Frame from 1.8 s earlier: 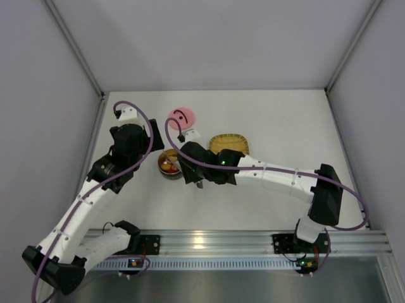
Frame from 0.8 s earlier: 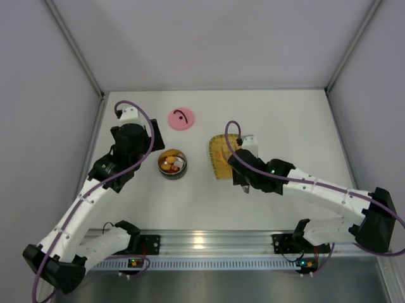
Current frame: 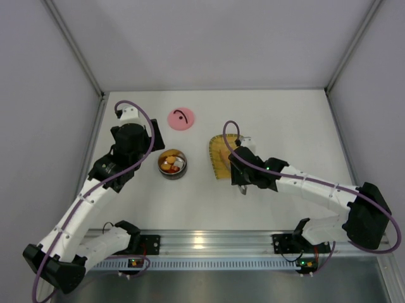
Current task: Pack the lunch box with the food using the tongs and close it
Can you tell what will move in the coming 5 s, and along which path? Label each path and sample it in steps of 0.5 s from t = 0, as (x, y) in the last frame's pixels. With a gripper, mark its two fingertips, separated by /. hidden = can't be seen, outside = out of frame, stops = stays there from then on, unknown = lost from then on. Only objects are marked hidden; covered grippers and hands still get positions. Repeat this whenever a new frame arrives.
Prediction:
metal tongs: (234, 172) (233, 172) (234, 165) (215, 158) (192, 169) (187, 169) (187, 170) (207, 155) (277, 139) (284, 143) (283, 146)
orange food piece: (225, 155) (224, 155) (223, 150) (202, 142) (178, 155) (175, 157) (174, 160) stops
robot's right gripper: (233, 178)/(241, 177) (233, 178)/(238, 177) (234, 170)/(239, 170) (220, 162)/(225, 161) (192, 176)/(197, 174) (188, 175)/(194, 173) (187, 175)/(194, 172) (200, 166)/(208, 163) (276, 144)/(284, 147) (278, 150)/(289, 155) (274, 154)/(287, 159)

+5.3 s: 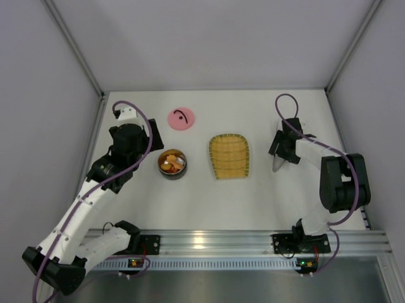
round pink lid: (181, 119) (181, 119) (181, 119) (181, 119) (181, 119) (181, 119) (181, 118) (182, 118) (182, 118) (179, 120) (167, 155)
robot's left gripper: (134, 139)/(158, 134) (134, 139)/(158, 134) (134, 139)/(158, 134) (156, 108)/(177, 100) (172, 110)/(190, 102) (175, 114)/(188, 108) (178, 115)/(183, 113) (181, 114)/(181, 114) (182, 111)/(182, 111) (175, 115)/(175, 115) (163, 153)/(164, 153)
robot's right gripper: (274, 154)/(289, 160) (247, 104)/(266, 108) (196, 110)/(211, 108) (207, 114)/(223, 112) (227, 122)/(245, 120) (232, 126)/(250, 124) (233, 131)/(250, 130) (233, 133)/(251, 132) (233, 133)/(251, 132) (238, 132)/(256, 131) (239, 134)/(258, 134)

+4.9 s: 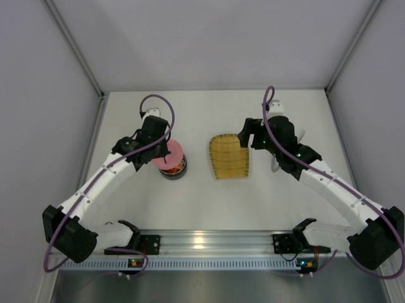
round pink lid: (167, 154) (170, 160) (172, 160) (173, 160) (174, 158) stops
robot's left gripper: (163, 150)/(163, 150) (166, 155)/(166, 155) (167, 157)/(167, 157) (168, 156)/(169, 156) (171, 154)/(171, 154) (171, 153)/(171, 153) (170, 159)/(172, 159) (170, 159)/(172, 159) (166, 160)/(173, 159) (160, 155)/(174, 153) (153, 146)/(167, 143)
robot's right gripper: (239, 134)/(258, 134) (239, 136)/(257, 135) (239, 139)/(257, 138) (238, 140)/(256, 139) (230, 147)/(247, 145) (200, 147)/(216, 143) (183, 145)/(197, 142) (184, 149)/(197, 147) stops

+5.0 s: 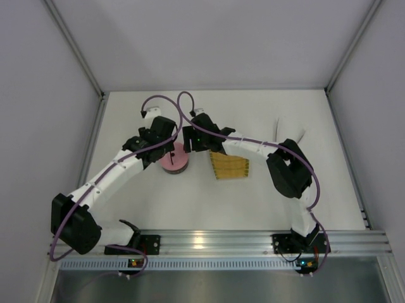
robot's left gripper: (153, 147)/(167, 144) (151, 155)/(162, 152) (149, 154)/(161, 151) (155, 153)/(167, 150) (159, 156)/(171, 153) (156, 159)/(169, 156) (157, 159)/(170, 155) (155, 137)/(172, 133) (153, 105)/(178, 100) (153, 105)/(178, 101) unknown
robot's right gripper: (184, 149)/(198, 147) (184, 149)/(198, 147) (185, 148)/(199, 145) (184, 145)/(198, 143) (184, 146)/(198, 143) (184, 149)/(198, 147) (184, 151)/(198, 148) (191, 131)/(206, 128) (250, 90)/(277, 91) (263, 102)/(291, 105) unknown

